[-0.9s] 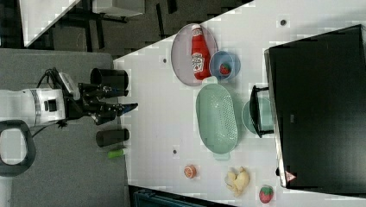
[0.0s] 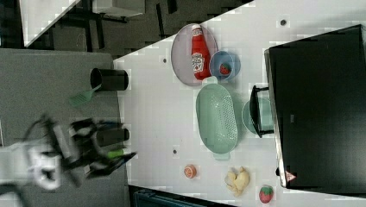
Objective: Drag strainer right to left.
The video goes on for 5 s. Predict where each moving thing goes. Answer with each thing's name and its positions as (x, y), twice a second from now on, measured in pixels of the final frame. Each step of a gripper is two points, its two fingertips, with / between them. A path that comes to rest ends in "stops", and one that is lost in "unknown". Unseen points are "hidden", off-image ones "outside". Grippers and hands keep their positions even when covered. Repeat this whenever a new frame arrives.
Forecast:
green oval strainer: (217, 118) (217, 118) (217, 118) (217, 118) (209, 118) (196, 118) (184, 118) (173, 122) (163, 128) (157, 129) (153, 129)
black robot gripper: (136, 153)/(123, 124) (169, 146)/(159, 119) (201, 138)/(195, 114) (216, 136)/(213, 113) (209, 135)/(206, 113) (197, 132)/(194, 112) (185, 130)/(181, 110) (174, 133)/(172, 114) (165, 139)/(164, 121) (160, 140)/(159, 122) (155, 141)/(154, 123)

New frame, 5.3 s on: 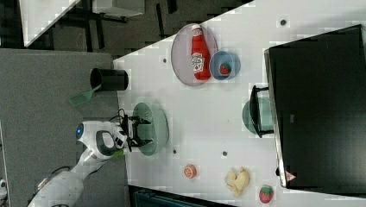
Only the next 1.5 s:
black robot gripper: (153, 141)/(151, 123) (151, 139)/(141, 114) (149, 138)/(131, 106) (148, 137)/(125, 101)

